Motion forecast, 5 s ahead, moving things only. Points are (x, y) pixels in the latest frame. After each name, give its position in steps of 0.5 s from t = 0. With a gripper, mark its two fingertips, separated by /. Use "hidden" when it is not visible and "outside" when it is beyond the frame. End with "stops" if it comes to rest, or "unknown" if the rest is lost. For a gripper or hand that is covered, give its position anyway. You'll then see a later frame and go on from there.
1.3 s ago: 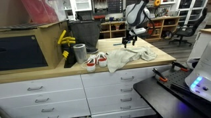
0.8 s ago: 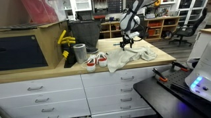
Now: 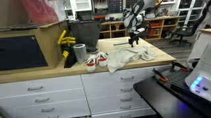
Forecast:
beige towel: (129, 56) (129, 56) (129, 56) (129, 56) (130, 56) (130, 55) (129, 53) stops
gripper: (137, 45)/(133, 47) (143, 46)/(139, 48) (146, 46)/(142, 48) (146, 47)/(143, 48) (145, 48)/(144, 48) (141, 45)/(141, 46) (136, 41)/(136, 42) (137, 40)/(136, 40) (136, 38)/(133, 40) (130, 37)/(126, 40) (130, 38)/(127, 41)

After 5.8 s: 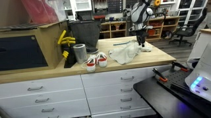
gripper: (140, 45)/(143, 47) (143, 47)/(147, 48) (143, 48)/(148, 50) (144, 48)/(148, 51) (144, 50)/(147, 52) (144, 52)/(145, 52) (143, 52)/(143, 52) (150, 52)/(150, 52) (152, 46)/(152, 46) (155, 46)/(155, 46) (156, 46)/(159, 45)

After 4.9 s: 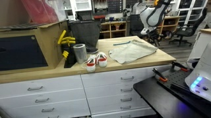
gripper: (156, 46)/(159, 45) (151, 46)/(159, 45) (145, 45)/(151, 45) (145, 42)/(149, 44) (145, 43)/(146, 44) (147, 44)/(147, 44) (148, 45)/(148, 46) (150, 43)/(150, 43) (146, 44)/(146, 44) (150, 46)/(150, 46) (153, 46)/(153, 46)

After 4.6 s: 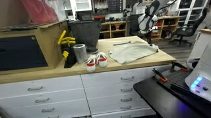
gripper: (151, 46)/(151, 46) (152, 46)/(152, 46) (149, 46)/(149, 46) (146, 47)/(146, 47) (150, 46)/(150, 46) (153, 45)/(153, 46) (148, 43)/(148, 43) (150, 46)/(150, 46) (148, 47)/(148, 47) (156, 45)/(156, 45) (157, 45)/(155, 47)

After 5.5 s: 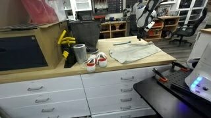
gripper: (144, 36)/(140, 40) (131, 42)/(127, 45) (125, 50)/(119, 52) (122, 49)/(115, 50) (120, 50)/(112, 51) (117, 49)/(110, 49) (118, 50)/(110, 50) (116, 50)/(109, 50) (115, 51)/(107, 51) (114, 51)/(106, 50) (110, 52)/(102, 51)

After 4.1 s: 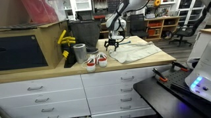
gripper: (115, 51)/(107, 51) (113, 51)/(105, 50) (109, 52)/(101, 51) (113, 49)/(106, 49) (115, 49)/(108, 48) (113, 51)/(106, 51) (111, 52)/(104, 51) (105, 52)/(98, 51) (104, 46)/(96, 45) (119, 41)/(113, 42) (130, 42)/(124, 44)

